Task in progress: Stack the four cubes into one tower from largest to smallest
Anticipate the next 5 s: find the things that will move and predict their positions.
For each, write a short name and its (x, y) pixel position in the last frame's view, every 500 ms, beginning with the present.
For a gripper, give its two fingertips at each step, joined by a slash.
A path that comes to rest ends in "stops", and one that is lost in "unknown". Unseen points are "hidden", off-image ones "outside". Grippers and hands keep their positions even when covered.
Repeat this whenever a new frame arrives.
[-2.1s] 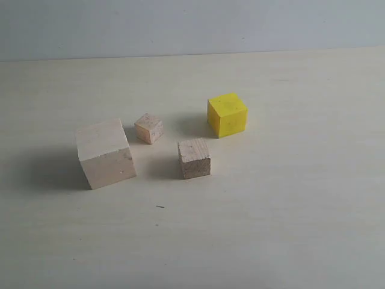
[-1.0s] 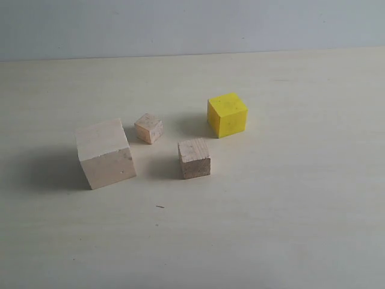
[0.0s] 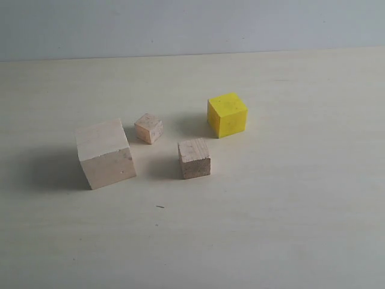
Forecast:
robot's right gripper: outside outside outside (364, 28)/(364, 28) (325, 106)/(326, 106) (318, 67)/(318, 67) (259, 63)/(286, 56) (212, 84)/(250, 75) (203, 98)/(237, 90) (210, 112)/(243, 101) (213, 117)/(240, 110)

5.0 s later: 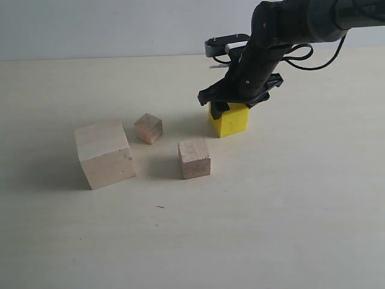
yellow cube: (229, 115) (234, 95) (155, 112) (109, 119) (103, 120) (97, 124) (100, 127) (96, 126) stops
robot's right gripper: (213, 117)/(240, 110) (215, 94)/(246, 89) (128, 108)/(169, 102) (82, 115)/(127, 109) (81, 122)/(124, 116) (73, 119)/(117, 111) (76, 126)/(119, 118) (72, 124)/(115, 117) (68, 124)/(117, 117) (74, 129)/(123, 122) (69, 132)/(120, 130)

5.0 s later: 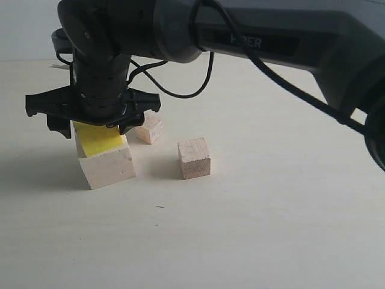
robot's right gripper: (69, 132)/(120, 130) (66, 132)/(117, 133) (64, 133)/(116, 134) (72, 130)/(122, 129) (72, 132)/(123, 129) (63, 113)/(117, 111) (110, 79)/(159, 65) (189, 97)/(228, 75) (188, 115)/(227, 101) (177, 126)/(215, 112) (182, 127)/(221, 113)

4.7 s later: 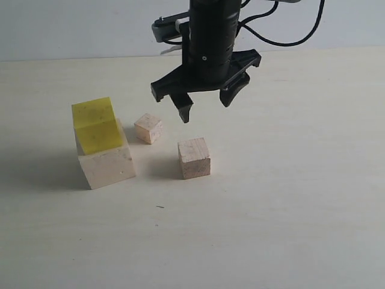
medium wooden cube: (194, 158) (194, 158) (194, 158) (194, 158) (194, 158) (190, 123) (167, 84) (110, 77) (97, 92) (92, 90) (89, 86)
robot's right gripper: (182, 118)/(221, 104) (176, 143)/(216, 127) (177, 138)/(215, 121) (167, 135)/(205, 121) (175, 152)/(213, 143) (181, 148)/(210, 141) (145, 72)/(183, 66) (67, 66)/(111, 60) (70, 85)/(111, 77) (70, 87)/(111, 78) (65, 80)/(105, 72)

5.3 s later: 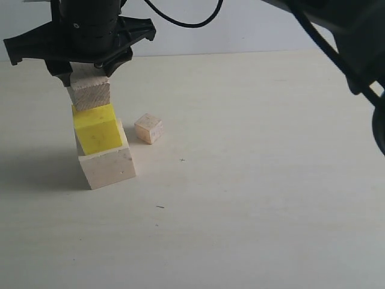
medium wooden cube: (89, 85) (91, 92) (90, 95) (89, 98) (88, 99) stops
robot's right gripper: (65, 80)/(105, 72) (67, 89)/(107, 81) (66, 89)/(106, 81) (63, 94)/(111, 84) (59, 98)/(109, 89) (53, 103)/(105, 95) (50, 93)/(103, 87) (163, 18)/(163, 18) (200, 76)/(201, 76) (190, 97)/(190, 97) (186, 94)/(189, 93)

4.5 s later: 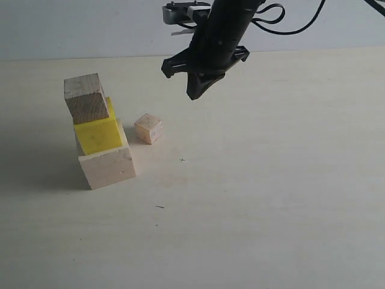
small wooden cube: (149, 128) (149, 128) (149, 128) (149, 128) (149, 128) (149, 128) (156, 107) (162, 86) (147, 69) (97, 58) (78, 58)
robot's right gripper: (191, 96)/(191, 96) (186, 95)/(189, 94) (163, 104)/(177, 96) (159, 136)/(178, 122) (145, 128)/(162, 112) (137, 126)/(154, 110) (145, 132)/(156, 120) (162, 102)/(175, 90) (127, 56)/(150, 46) (72, 52)/(107, 44) (52, 51)/(91, 49)

